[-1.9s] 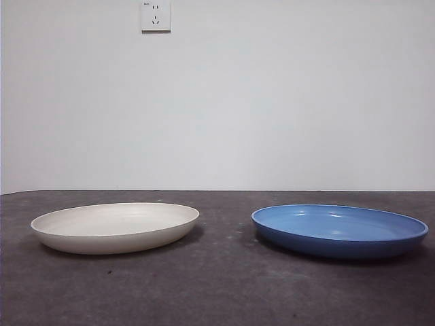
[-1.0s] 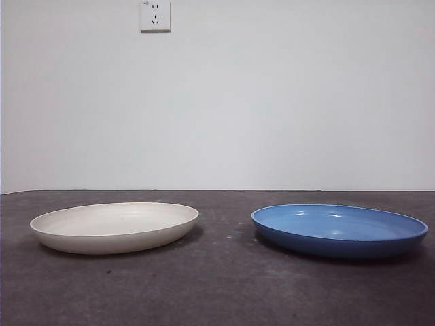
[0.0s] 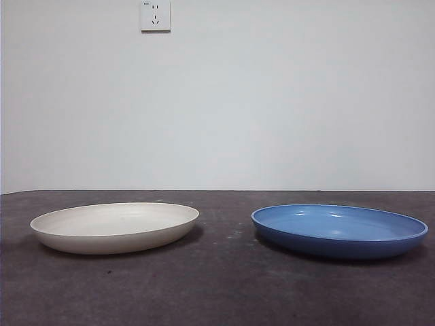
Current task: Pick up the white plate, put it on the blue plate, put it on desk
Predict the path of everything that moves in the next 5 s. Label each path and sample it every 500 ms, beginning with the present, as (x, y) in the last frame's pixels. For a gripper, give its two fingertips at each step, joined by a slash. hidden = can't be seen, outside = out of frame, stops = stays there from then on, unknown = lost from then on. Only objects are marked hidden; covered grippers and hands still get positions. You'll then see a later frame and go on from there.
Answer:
white plate: (115, 228) (115, 228) (115, 228) (115, 228) (115, 228) (115, 228) (115, 228) (115, 228) (115, 228) (117, 228) (119, 207)
left gripper: outside outside outside outside (26, 51)/(0, 75) (54, 105)/(0, 125) (75, 170)/(22, 184) (82, 202)/(30, 211) (80, 222)/(33, 228) (65, 227)/(44, 228) (60, 197)/(50, 195)

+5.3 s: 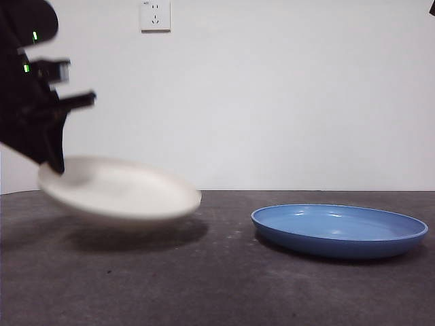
white plate: (120, 191) (183, 136) (264, 127) (316, 172) (332, 203) (335, 213) (336, 220) stops
left gripper: (61, 173)/(52, 171) (120, 127)/(110, 126) (196, 122)/(188, 122) (243, 162)/(235, 161) (257, 190)/(251, 189) (266, 195)/(251, 197) (274, 191)/(247, 198) (249, 84)/(210, 101) (170, 0)/(144, 14) (133, 0)/(110, 36) (134, 0)/(110, 42)

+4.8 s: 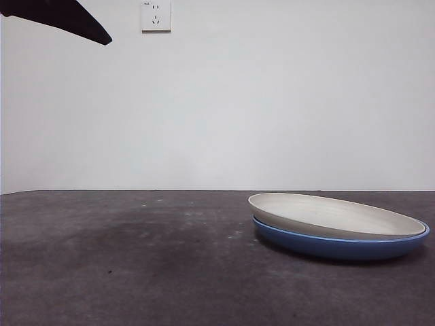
white plate: (336, 220) (336, 220) (336, 220) (336, 220) (337, 221) (336, 220) (325, 189) (285, 154) (246, 165) (224, 209) (226, 215)
blue plate: (341, 234) (341, 234) (341, 234) (341, 234) (341, 235) (340, 233) (329, 201) (288, 165) (249, 176) (226, 223) (228, 226)
right gripper: outside (406, 169)/(434, 185) (396, 199)/(434, 214) (394, 225)/(431, 235) (405, 227)/(420, 230) (406, 224)/(416, 225) (393, 185)/(402, 186) (352, 149)/(361, 149) (311, 160)/(319, 161) (290, 205)/(298, 205) (291, 214)/(301, 215)

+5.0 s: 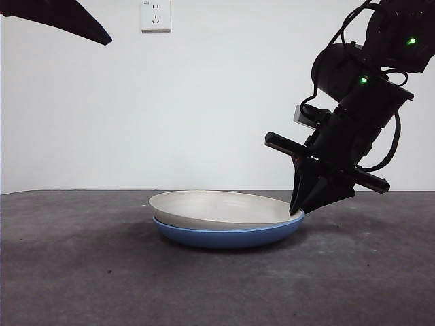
left gripper: (134, 0)/(110, 42) (134, 0)/(110, 42) (134, 0)/(110, 42) (134, 0)/(110, 42) (134, 0)/(110, 42) (129, 7)/(115, 29) (124, 13)/(118, 21) (124, 14)/(118, 20) outside outside outside
right gripper: (292, 215)/(300, 215) (276, 194)/(314, 207) (296, 107)/(334, 123) (346, 45)/(384, 81) (376, 7)/(412, 56) (385, 19)/(403, 44) (390, 28)/(396, 35) stops

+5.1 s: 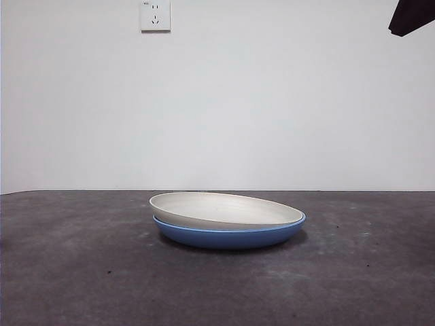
right gripper: (389, 29)/(395, 35) (389, 29)/(395, 35) (389, 29)/(395, 35) (389, 29)/(395, 35) (389, 29)/(395, 35) (389, 29)/(395, 35) (398, 11)/(404, 13) outside outside outside outside

